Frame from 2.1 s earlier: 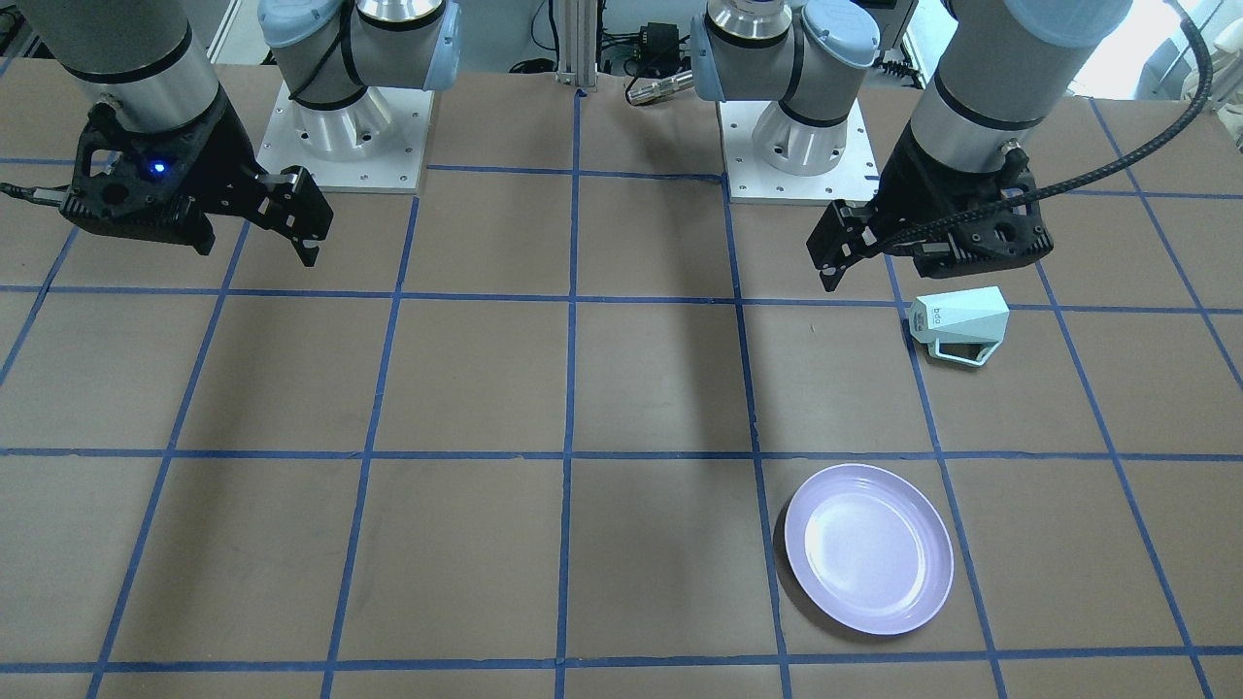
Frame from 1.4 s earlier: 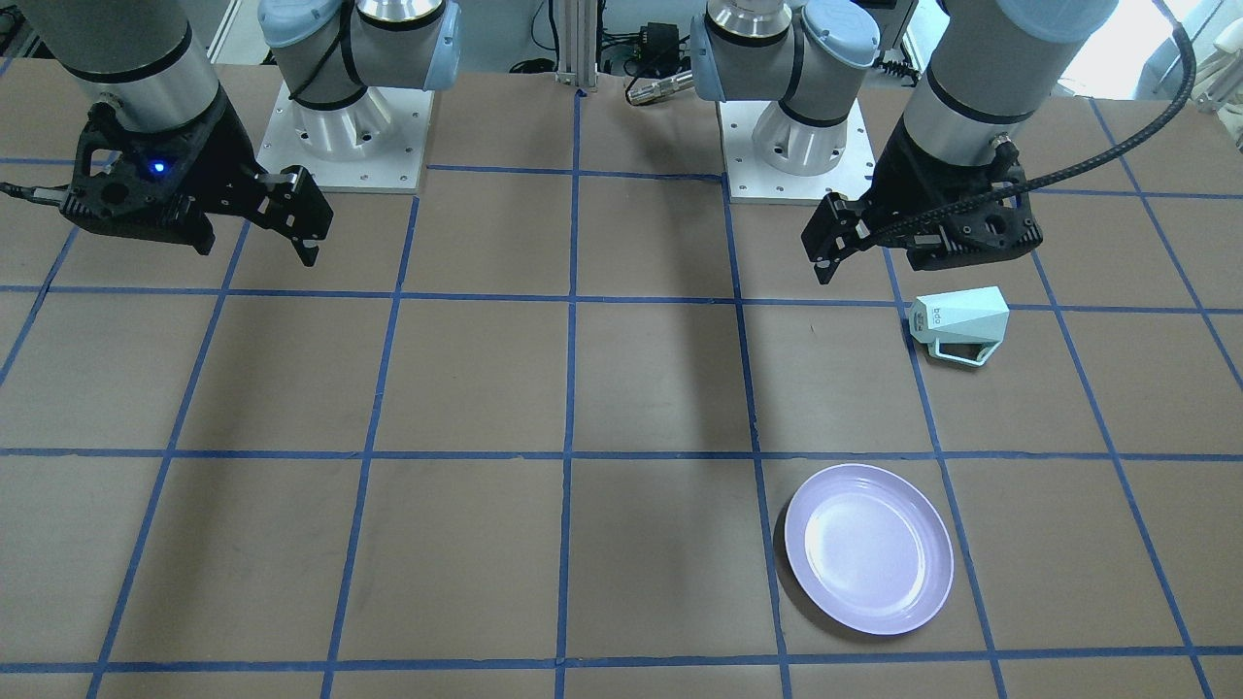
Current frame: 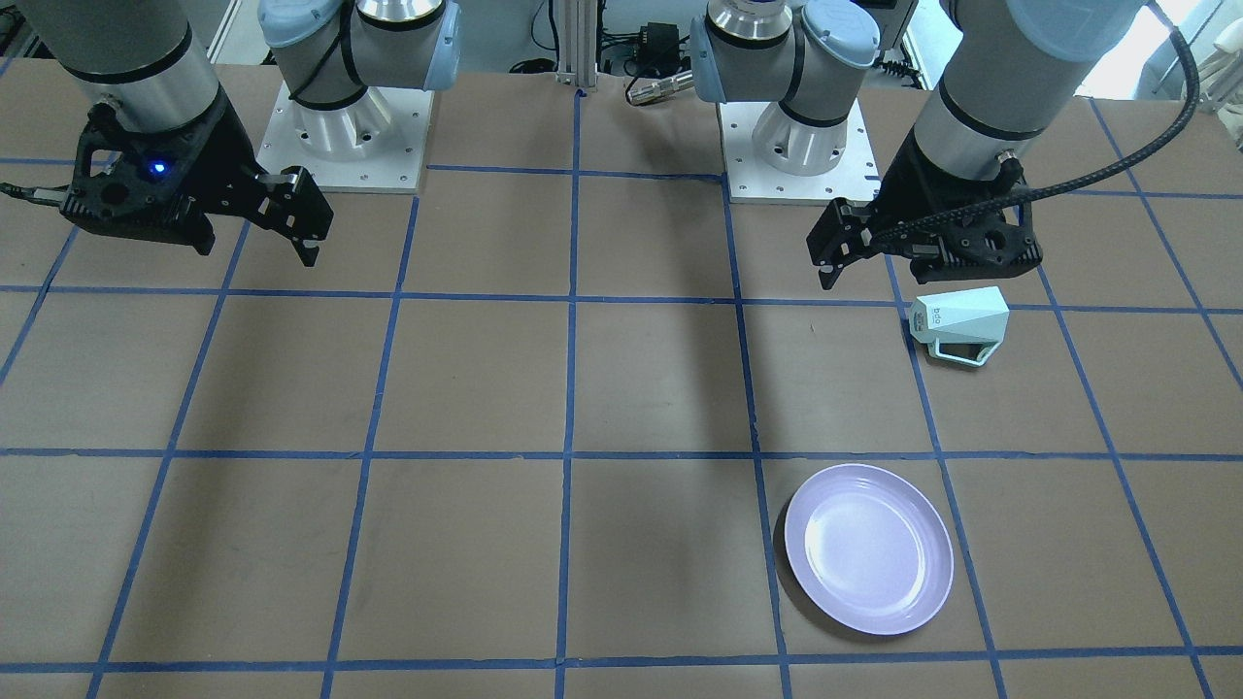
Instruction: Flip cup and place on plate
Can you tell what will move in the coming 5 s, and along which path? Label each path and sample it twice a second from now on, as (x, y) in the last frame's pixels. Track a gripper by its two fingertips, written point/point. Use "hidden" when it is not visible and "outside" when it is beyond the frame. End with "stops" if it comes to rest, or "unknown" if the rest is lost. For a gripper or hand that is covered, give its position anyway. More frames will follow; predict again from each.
robot's left gripper: (912, 279)/(826, 284) (947, 286)/(864, 296) (1054, 285)/(978, 298) (1126, 288)/(1067, 296) (1122, 296)/(1078, 297) (1062, 311)/(1028, 305) (1035, 320)/(1006, 311) (1005, 314)/(982, 304) (991, 315)/(971, 304) (974, 315)/(959, 305) (963, 316)/(958, 313)

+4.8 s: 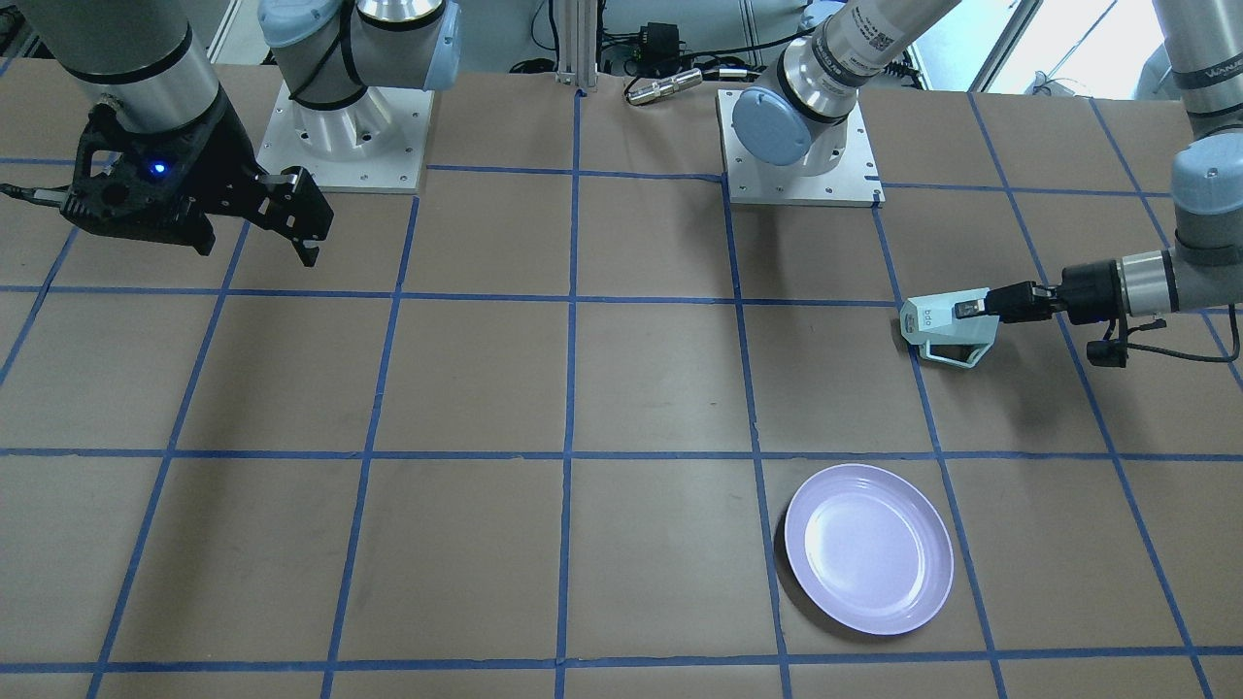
mint green faceted cup: (950, 324) (970, 323) (1008, 325) (1047, 327) (1075, 362) (1079, 417) (1018, 471) (956, 526) (922, 542) (898, 553) (893, 550)
robot's left gripper: (965, 316)/(955, 310) (975, 318)/(970, 316) (1002, 320)/(1000, 320) (1047, 324)/(1044, 325) (1080, 345)/(1075, 346) (1062, 410)/(1054, 410) (998, 470)/(989, 470) (935, 501)/(927, 501) (898, 524)/(889, 523) (876, 538)/(868, 538) (867, 548)/(859, 547)

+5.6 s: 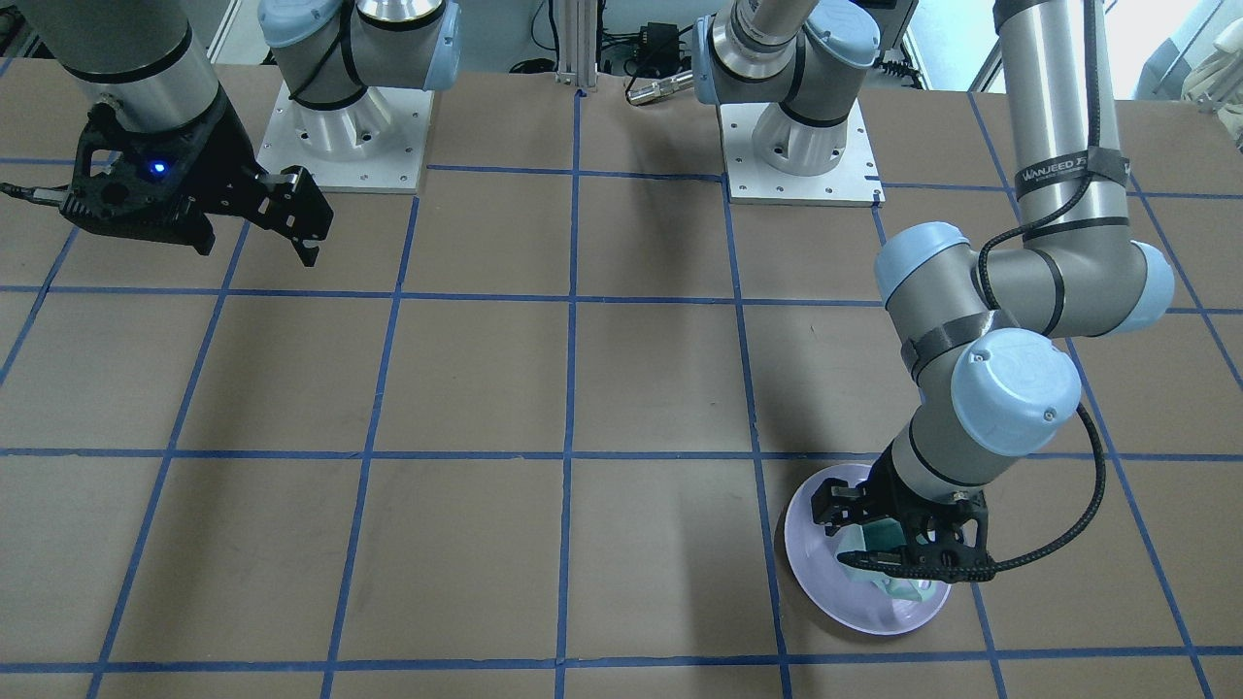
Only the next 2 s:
robot's left gripper: (900, 533)/(834, 530) (936, 501)/(851, 499) (946, 428)/(861, 431) (924, 383)/(839, 386) (908, 353)/(816, 356)

